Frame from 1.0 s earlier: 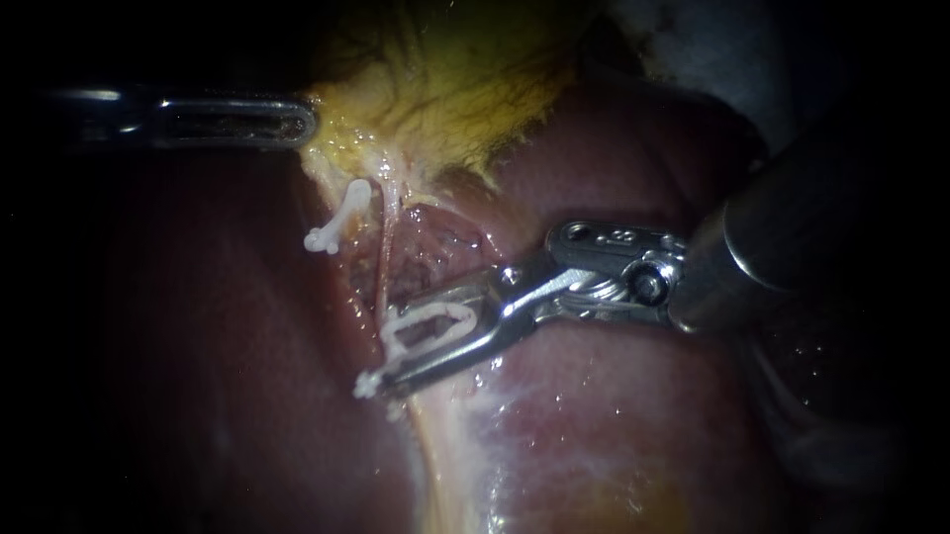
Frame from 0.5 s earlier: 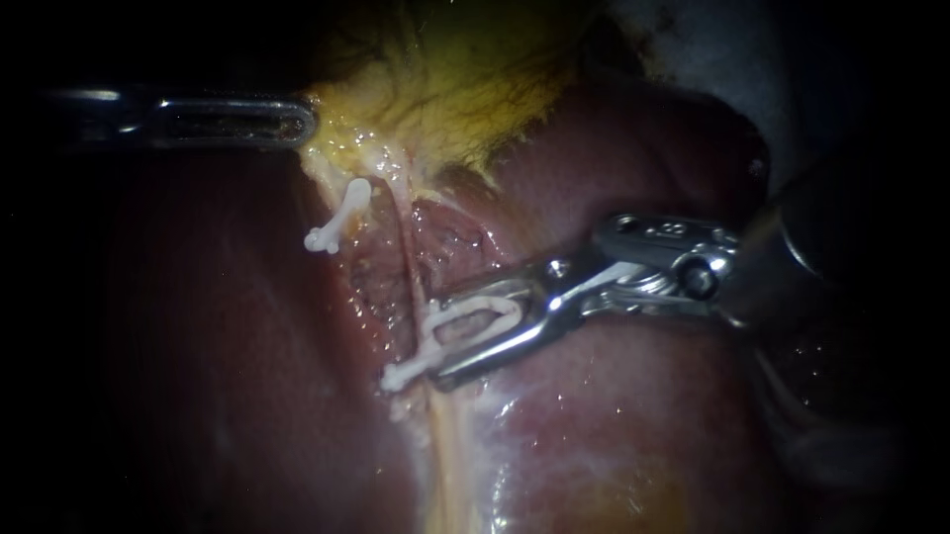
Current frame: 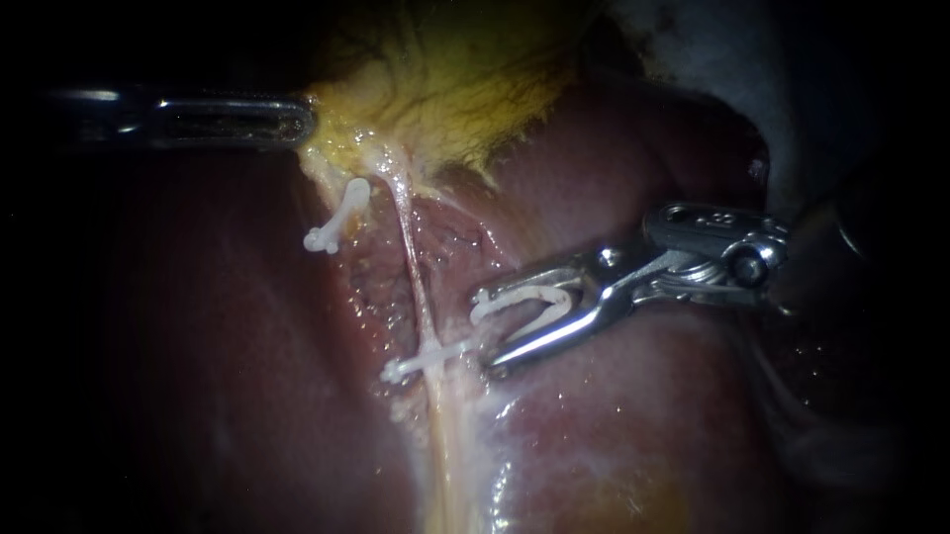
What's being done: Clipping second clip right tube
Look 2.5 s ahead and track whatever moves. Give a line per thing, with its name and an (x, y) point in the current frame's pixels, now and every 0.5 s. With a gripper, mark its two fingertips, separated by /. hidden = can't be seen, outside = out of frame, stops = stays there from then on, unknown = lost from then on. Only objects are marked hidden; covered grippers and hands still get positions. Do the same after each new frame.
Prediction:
white surgical clip: (522, 311) (482, 308) (451, 326) (423, 349) (404, 329) (392, 317)
right gripper: (477, 292)/(488, 366) (439, 287)/(441, 360) (406, 309)/(415, 379) (374, 337)/(395, 403) (353, 324)/(363, 365) (340, 316)/(344, 343)

